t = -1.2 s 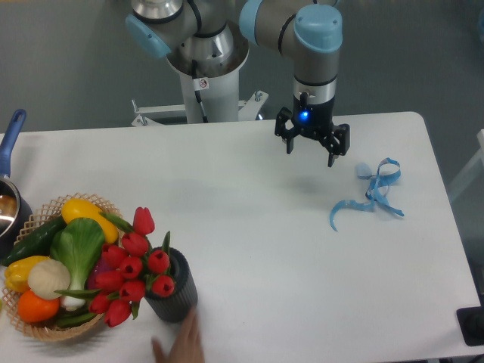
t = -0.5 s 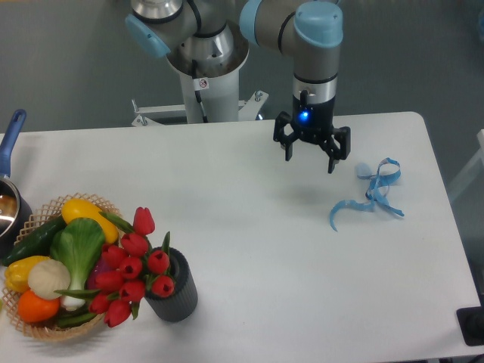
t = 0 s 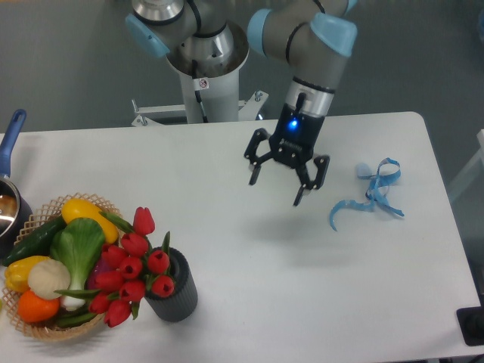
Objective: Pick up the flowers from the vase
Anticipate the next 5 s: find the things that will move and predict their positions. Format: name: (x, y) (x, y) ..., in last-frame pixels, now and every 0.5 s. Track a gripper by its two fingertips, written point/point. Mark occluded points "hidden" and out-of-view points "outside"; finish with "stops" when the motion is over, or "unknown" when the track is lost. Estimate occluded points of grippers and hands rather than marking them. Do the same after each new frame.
red tulip bouquet: (132, 270) (132, 270) (132, 270) (132, 270) (125, 268) (125, 269) (135, 253) (154, 234) (177, 218) (223, 210) (317, 219)
gripper: (292, 197)/(252, 179) (242, 250)/(205, 221) (192, 254)/(161, 218) (172, 284)/(144, 245) (152, 283)/(131, 251) (142, 269)/(142, 269) (145, 254)/(145, 254) (162, 238)/(162, 238) (172, 229)/(172, 229) (208, 221)/(208, 221) (302, 235)/(300, 234)

